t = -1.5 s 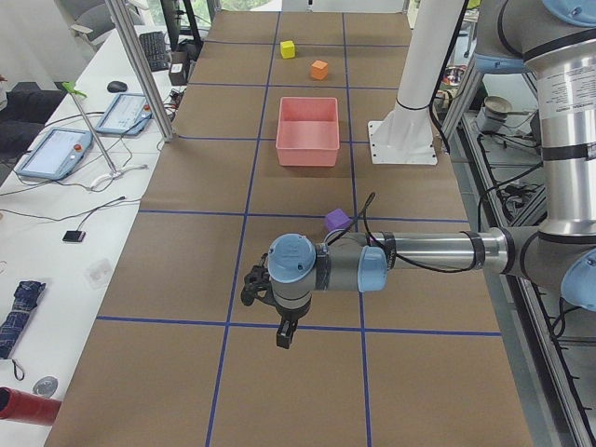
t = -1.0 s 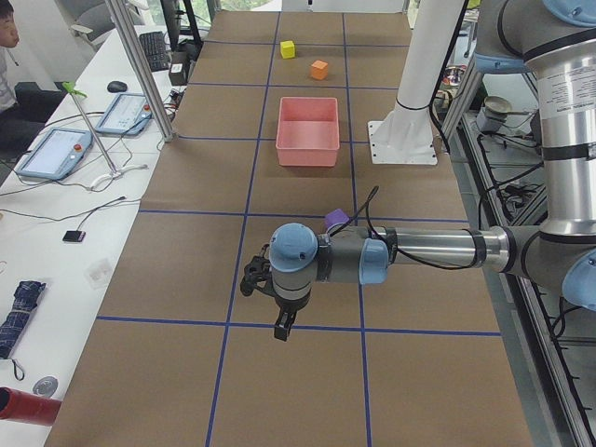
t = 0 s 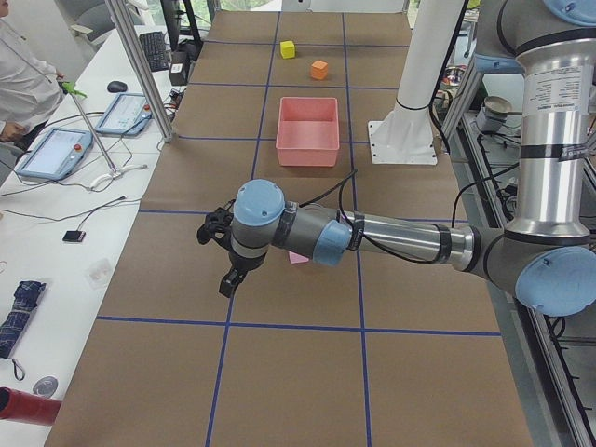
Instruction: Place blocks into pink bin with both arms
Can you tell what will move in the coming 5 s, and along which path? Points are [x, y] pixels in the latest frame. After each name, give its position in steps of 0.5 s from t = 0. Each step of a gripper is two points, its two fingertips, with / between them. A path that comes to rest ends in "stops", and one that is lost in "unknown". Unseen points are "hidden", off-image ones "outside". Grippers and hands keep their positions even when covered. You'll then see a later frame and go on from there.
pink block: [299, 250] [299, 250] [299, 250] [299, 249] [299, 249] [299, 239] [301, 193] [303, 147] [310, 132] [319, 131] [326, 134]
robot's left gripper: [231, 290]/[252, 262] [251, 275]/[262, 246] [276, 267]/[279, 241] [292, 255]/[293, 231] [299, 257]/[300, 235] [299, 257]/[300, 242] [298, 220]/[299, 206] [298, 161]/[298, 148] [320, 122]/[319, 111] [319, 119]/[319, 103] [297, 129]/[303, 114]
robot's right gripper: [299, 2]/outside [299, 4]/outside [299, 4]/outside [299, 4]/outside [299, 4]/outside [300, 4]/outside [300, 5]/outside [297, 10]/[295, 4] [295, 18]/[295, 13] [297, 27]/[299, 23] [304, 40]/[308, 34]

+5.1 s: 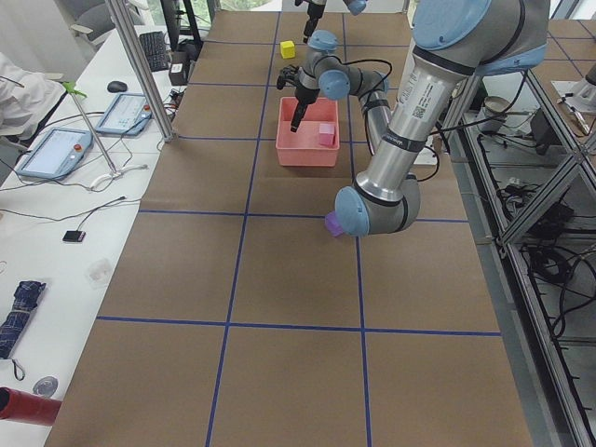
orange block: hidden hidden hidden hidden hidden [318, 65] [312, 69] [304, 75] [299, 90] [299, 119] [299, 127]
robot's left gripper: [295, 131]/[301, 116] [286, 137]/[294, 122] [286, 137]/[294, 122] [286, 137]/[294, 123] [285, 139]/[293, 124] [265, 158]/[277, 143] [266, 209]/[282, 192] [283, 232]/[296, 211] [298, 220]/[311, 200] [310, 211]/[323, 192] [317, 212]/[331, 196]
robot's right gripper: [305, 42]/[309, 36] [311, 59]/[317, 52] [315, 66]/[321, 59] [316, 70]/[322, 62] [316, 73]/[321, 65] [315, 70]/[318, 65] [308, 71]/[311, 66] [298, 79]/[301, 73] [296, 92]/[300, 86] [294, 98]/[299, 87] [283, 81]/[287, 70]

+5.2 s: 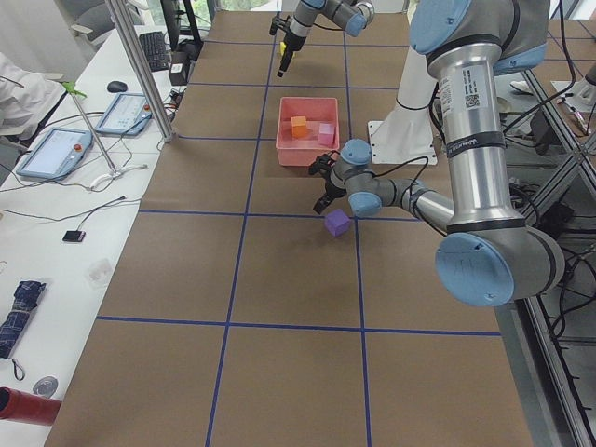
purple block: [337, 222] [337, 222] [337, 222] [337, 222] [336, 222] [338, 215] [339, 205] [325, 172] [312, 139] [304, 118] [307, 128]
robot's left gripper: [318, 212]/[334, 198] [326, 217]/[344, 205] [330, 217]/[349, 205] [330, 222]/[349, 209] [330, 229]/[348, 217] [330, 227]/[346, 215] [333, 211]/[344, 201] [315, 178]/[324, 167] [303, 137]/[310, 127] [299, 122]/[306, 107] [298, 121]/[306, 104]
robot's right gripper: [280, 75]/[282, 63] [276, 66]/[279, 55] [277, 62]/[279, 50] [277, 61]/[279, 50] [277, 62]/[279, 50] [277, 61]/[279, 49] [272, 48]/[271, 36] [267, 33]/[264, 22] [268, 34]/[264, 25] [273, 35]/[268, 26] [280, 40]/[274, 31]

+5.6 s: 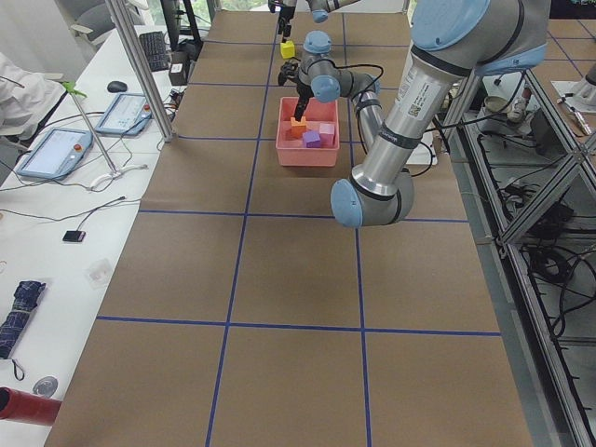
yellow block: [288, 49] [287, 50] [285, 51] [284, 52] [283, 56] [281, 61] [280, 65] [291, 83] [305, 103] [315, 118] [315, 115]
robot's left gripper: [298, 121]/[306, 104] [298, 122]/[306, 105] [298, 122]/[306, 106] [290, 128]/[301, 113] [264, 159]/[280, 145] [248, 189]/[267, 173] [240, 223]/[258, 203] [242, 236]/[258, 214] [243, 239]/[258, 216] [246, 249]/[261, 226] [257, 282]/[271, 256]
robot's right gripper: [283, 43]/[279, 36] [287, 49]/[283, 41] [290, 55]/[286, 47] [286, 56]/[283, 51] [275, 55]/[274, 51] [273, 54]/[274, 50] [278, 69]/[281, 65] [299, 90]/[302, 84] [319, 99]/[322, 88] [310, 87]/[313, 75] [288, 59]/[289, 48]

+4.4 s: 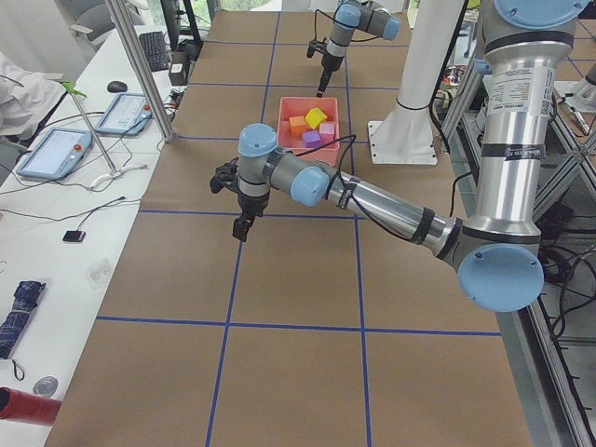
robot's left gripper: [244, 243]/[259, 220] [253, 271]/[267, 246] [266, 311]/[282, 283] [282, 328]/[295, 296] [295, 322]/[302, 288] [288, 316]/[292, 282] [282, 325]/[287, 290] stops
robot's right gripper: [316, 92]/[319, 81] [294, 67]/[295, 56] [276, 41]/[275, 30] [274, 19]/[269, 9] [284, 8]/outside [297, 7]/outside [307, 5]/outside stops

